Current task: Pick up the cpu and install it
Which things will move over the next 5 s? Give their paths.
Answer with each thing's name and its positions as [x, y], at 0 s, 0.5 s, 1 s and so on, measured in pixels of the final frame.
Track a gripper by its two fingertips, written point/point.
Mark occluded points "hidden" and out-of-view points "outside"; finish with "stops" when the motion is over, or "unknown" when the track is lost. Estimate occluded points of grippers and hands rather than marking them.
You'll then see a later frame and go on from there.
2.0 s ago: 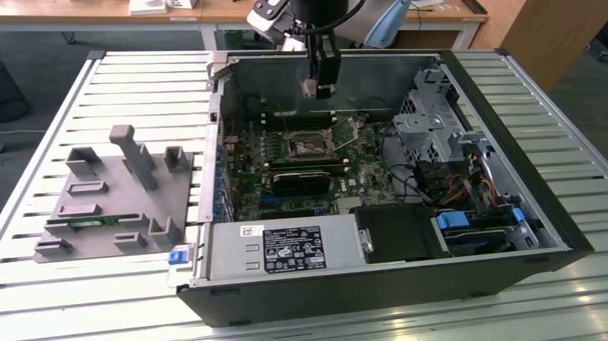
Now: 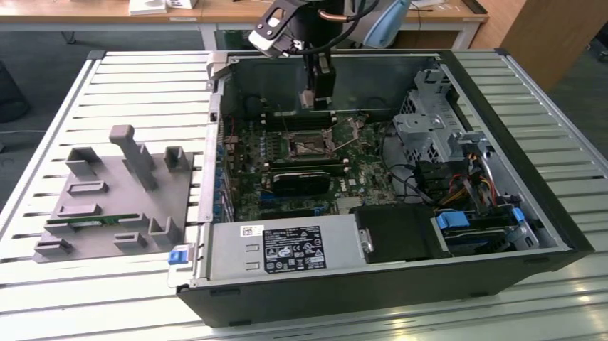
silver square CPU: [316, 99] [316, 102] [315, 106] [315, 109] [314, 112] [314, 114] [314, 118] [313, 120] [313, 123] stops
gripper: [319, 113]/[314, 97] [318, 117]/[314, 100] [318, 121]/[313, 104] [317, 124]/[313, 108] [317, 125]/[313, 109] [317, 129]/[312, 112] [316, 132]/[312, 116] [316, 136]/[312, 119] [316, 138]/[311, 122] stops

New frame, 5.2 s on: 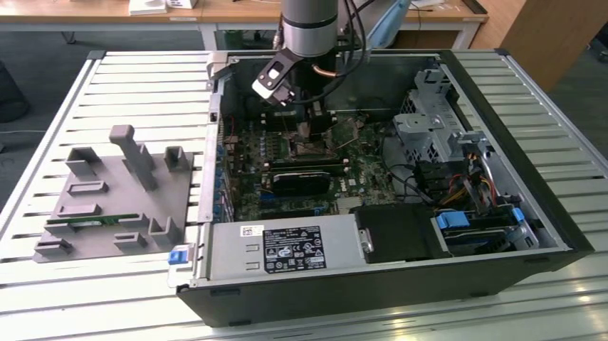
silver square CPU: [312, 128] [311, 130] [311, 133] [310, 135] [310, 137] [310, 139] stops
gripper: [314, 144]/[311, 128] [313, 147]/[310, 130] [313, 149]/[309, 133] [312, 151]/[309, 135] [312, 152]/[309, 136] [312, 154]/[308, 137] stops

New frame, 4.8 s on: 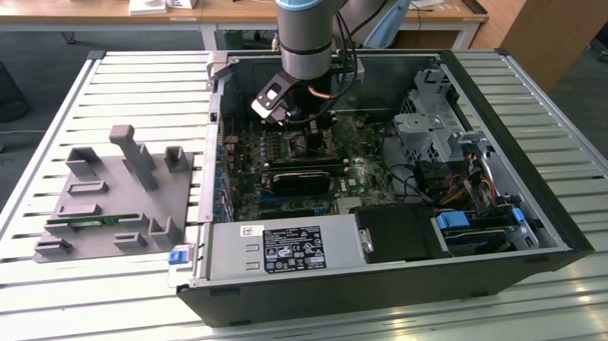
gripper: [311, 158]/[308, 141] [312, 159]/[308, 140] [312, 158]/[308, 140] [312, 156]/[308, 137] [312, 153]/[309, 138] [311, 149]/[309, 142] [310, 145]/[310, 144] [310, 144]/[310, 144] stops

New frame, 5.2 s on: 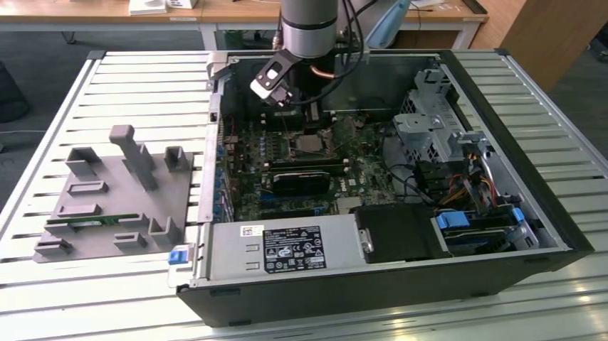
gripper: [310, 138]/[310, 138] [310, 132]/[310, 132] [311, 126]/[311, 125] [311, 128]/[311, 128] [317, 129]/[317, 129] [324, 129]/[324, 129] [328, 129]/[328, 128] [336, 128]/[336, 128] [342, 128]/[342, 127] [349, 127]/[349, 126] [352, 126]/[352, 126]

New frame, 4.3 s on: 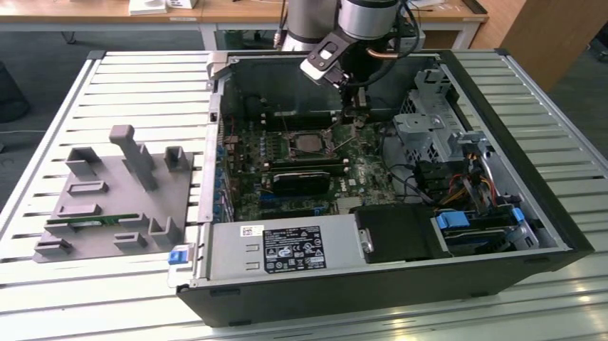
gripper: [346, 127]/[346, 127] [351, 126]/[351, 126] [355, 125]/[355, 125] [359, 123]/[359, 123] [362, 123]/[362, 123] [363, 125]/[363, 125] [362, 128]/[362, 128] [361, 129]/[361, 129] [357, 129]/[357, 129] [352, 129]/[352, 129] [347, 130]/[347, 129]

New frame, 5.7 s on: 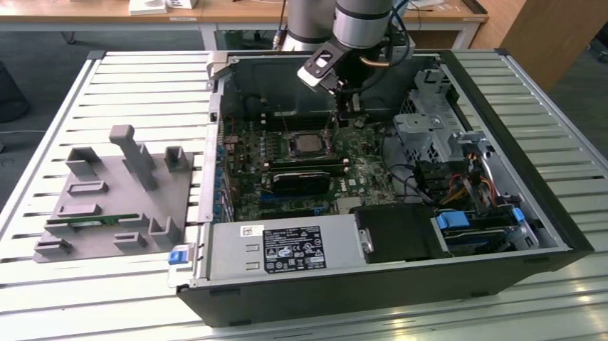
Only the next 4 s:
metal CPU socket retention bracket: [330, 130] [326, 131] [323, 131] [320, 132] [317, 135] [314, 139] [311, 142] stops
gripper: [341, 130]/[341, 130] [338, 131]/[338, 131] [337, 132]/[336, 132] [334, 133]/[334, 133] [332, 135]/[332, 135] [326, 136]/[326, 136] [321, 137]/[321, 137] [317, 139]/[317, 139] [309, 140]/[309, 140]

